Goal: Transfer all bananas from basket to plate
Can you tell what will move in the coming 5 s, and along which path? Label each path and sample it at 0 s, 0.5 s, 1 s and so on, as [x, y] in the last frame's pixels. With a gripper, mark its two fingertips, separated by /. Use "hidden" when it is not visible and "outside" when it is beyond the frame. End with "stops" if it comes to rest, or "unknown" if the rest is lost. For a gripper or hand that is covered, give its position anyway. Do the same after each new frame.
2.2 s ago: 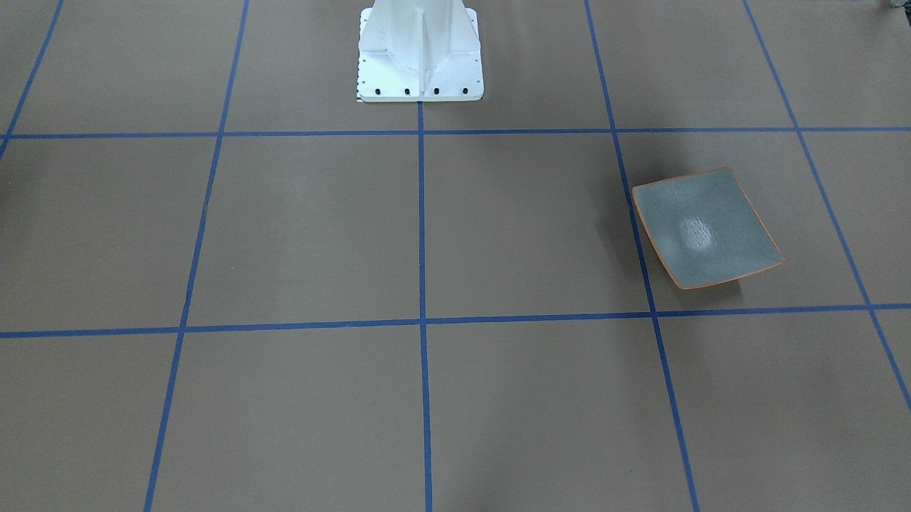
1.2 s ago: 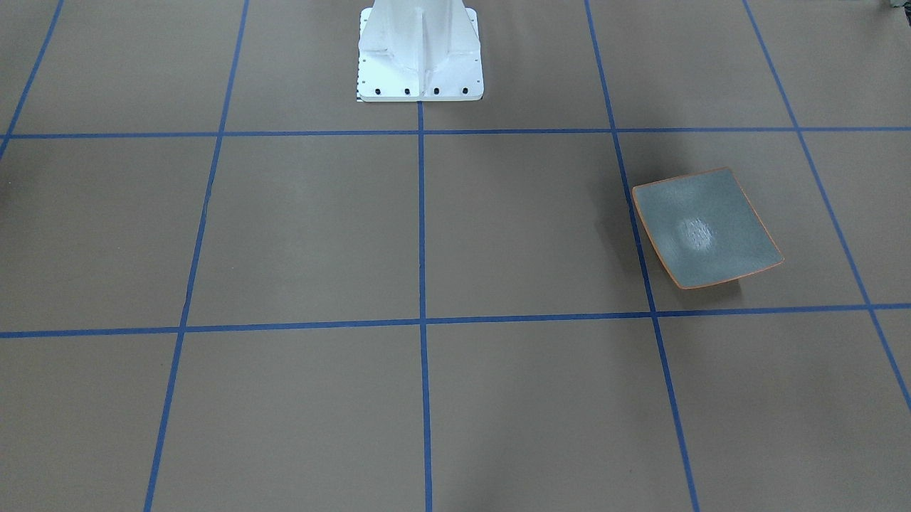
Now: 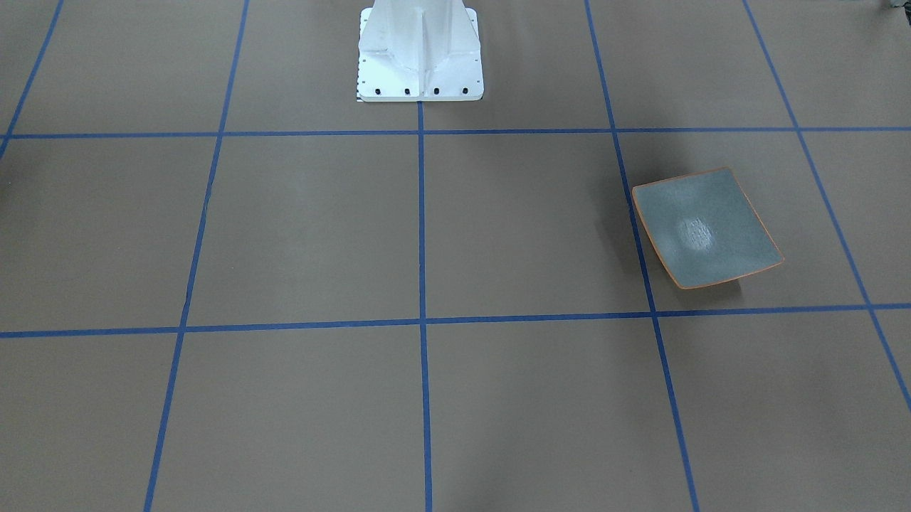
yellow banana with dark tip: hidden hidden hidden hidden hidden hidden [202, 204] [302, 170] [375, 141] [390, 122] [405, 103]
robot's left gripper: outside outside outside outside outside outside/[893, 229] [764, 227]/[714, 221] [613, 188]/[565, 181] [547, 156]/[499, 140] [510, 127]/[464, 100] [467, 116]/[422, 82]
robot's right gripper: outside outside outside outside outside [59, 283]/[30, 284] [213, 251]/[187, 250] [329, 218]/[304, 219] [389, 185]/[366, 190] [412, 161]/[389, 170] [423, 142]/[401, 154]

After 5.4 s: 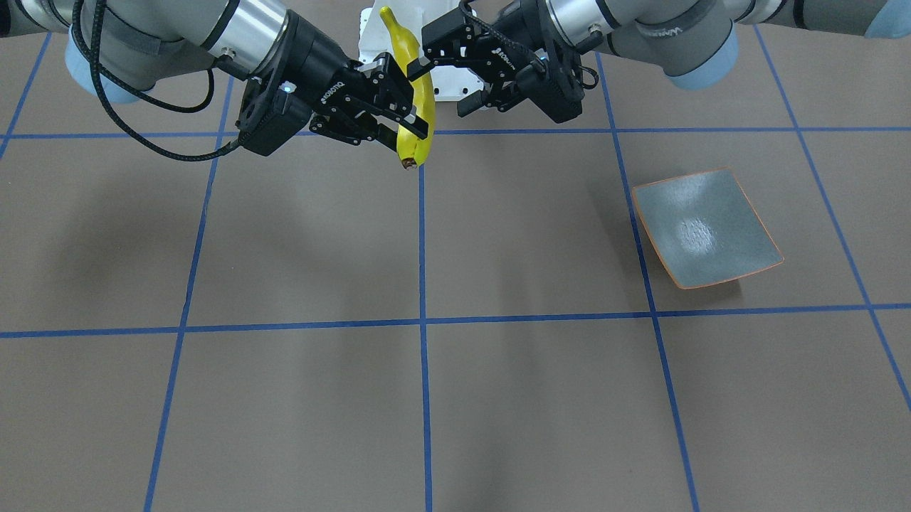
yellow banana with dark tip: [416, 90] [416, 86] [416, 82] [415, 82] [413, 85] [452, 104] [518, 134] [601, 166] [709, 203] [737, 217] [731, 220]
robot's left gripper: [456, 111]/[410, 77] [445, 112]/[399, 78] [430, 113]/[385, 82] [412, 112]/[394, 101] [413, 114]/[396, 103] [418, 120]/[401, 109] [475, 147]/[460, 141] [607, 177]/[596, 177] [718, 214]/[707, 215] [746, 225]/[734, 225] [727, 225]/[715, 226]
robot's right gripper: [426, 134]/[405, 147] [429, 125]/[408, 139] [427, 124]/[407, 139] [426, 125]/[406, 139] [428, 126]/[404, 143] [425, 117]/[380, 149] [339, 162]/[298, 185] [219, 225]/[178, 241] [144, 279]/[99, 290] [117, 294]/[71, 304] [111, 296]/[66, 305]

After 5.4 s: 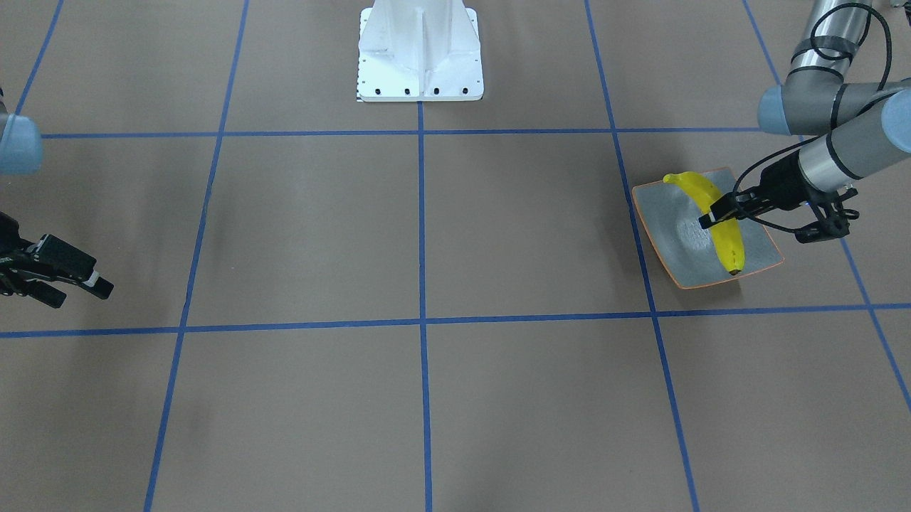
robot's left gripper: [714, 224]/[702, 225] [731, 224]/[703, 226] [801, 236]/[769, 237] [885, 249]/[848, 247] outside outside outside stops
robot's right gripper: [109, 295]/[65, 304] [98, 300]/[53, 308] [1, 327]/outside outside outside outside outside outside outside outside outside

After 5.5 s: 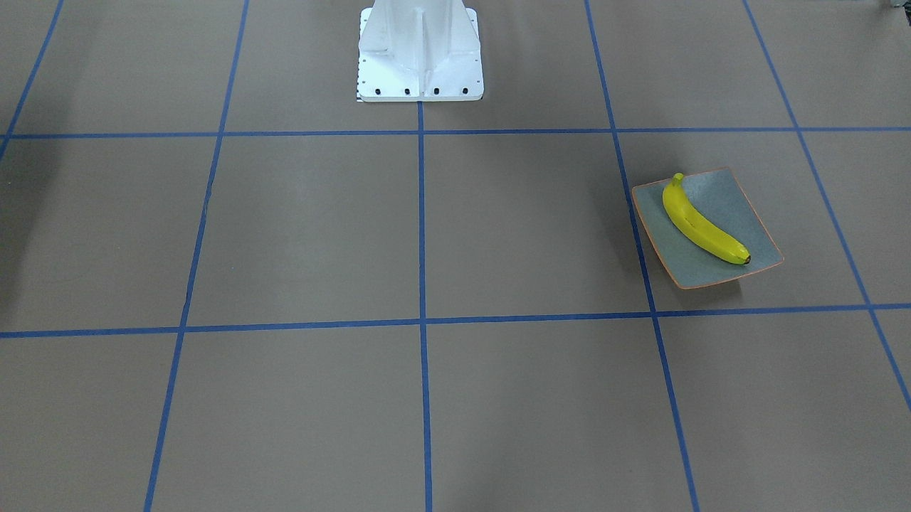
plain yellow banana: hidden hidden hidden hidden hidden hidden [370, 201] [408, 189] [445, 178] [449, 166] [448, 154]
robot's left gripper: outside outside outside outside/[874, 264] [778, 272]/[732, 270] [645, 240]/[601, 241] [577, 217]/[532, 219] [538, 200]/[492, 200] [530, 190]/[484, 181] [521, 174]/[476, 156] [505, 155]/[463, 134]
robot's right gripper: outside outside outside outside [47, 316]/[14, 312] [242, 286]/[214, 279] [374, 257]/[352, 243] [423, 252]/[404, 237] [441, 239]/[420, 226] [438, 222]/[417, 210] [443, 208]/[421, 198]

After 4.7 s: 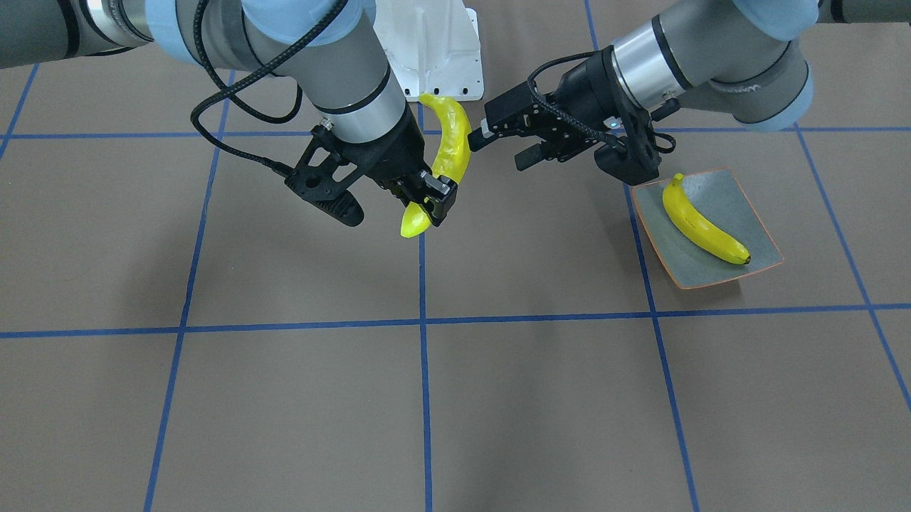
plain yellow banana: [447, 162] [449, 149] [451, 136] [451, 134] [451, 134] [449, 135] [447, 136] [446, 137] [448, 140] [466, 152] [488, 166]
robot's left gripper: [515, 166]/[471, 146] [503, 153]/[461, 131] [492, 140]/[449, 117] [471, 115]/[428, 91] [463, 106]/[426, 85] [460, 116]/[429, 99] [452, 111]/[427, 97] [448, 109]/[428, 98] [448, 110]/[430, 100] [452, 116]/[435, 108] [530, 149]/[517, 147]
robot's right gripper: [439, 220]/[418, 209] [445, 200]/[423, 190] [449, 192]/[427, 183] [450, 192]/[428, 183] [449, 193]/[427, 184] [444, 192]/[422, 183] [442, 193]/[420, 184] [441, 193]/[419, 184] [453, 193]/[413, 177] [450, 199]/[397, 177] [330, 259]/[285, 228]

